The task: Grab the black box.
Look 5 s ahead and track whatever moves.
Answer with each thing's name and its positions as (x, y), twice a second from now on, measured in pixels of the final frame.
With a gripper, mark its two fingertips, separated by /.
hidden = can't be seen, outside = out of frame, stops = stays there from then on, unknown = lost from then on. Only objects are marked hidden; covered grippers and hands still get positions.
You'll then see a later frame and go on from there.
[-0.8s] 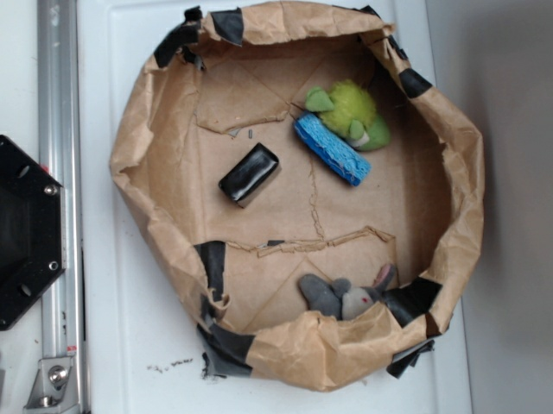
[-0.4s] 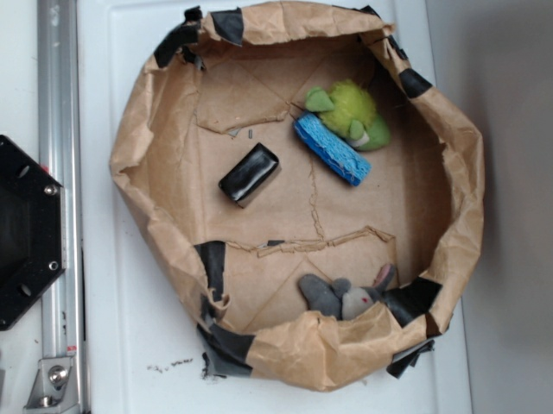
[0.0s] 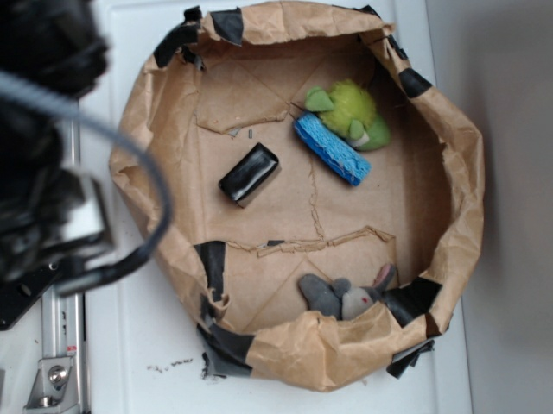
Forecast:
black box: (249, 175) (249, 175) (249, 175) (249, 175) (249, 175) (249, 175) hidden hidden (252, 181) (256, 195) (218, 169)
black robot gripper: (86, 224)/(56, 103) (190, 197)/(158, 97) (252, 192)/(212, 105) (298, 205)/(244, 125) (308, 221)/(244, 144) (276, 219)/(218, 142) (273, 212)/(220, 139) (277, 210)/(230, 142) (292, 213)/(252, 153) (294, 215)/(270, 171) (257, 193)/(238, 147)

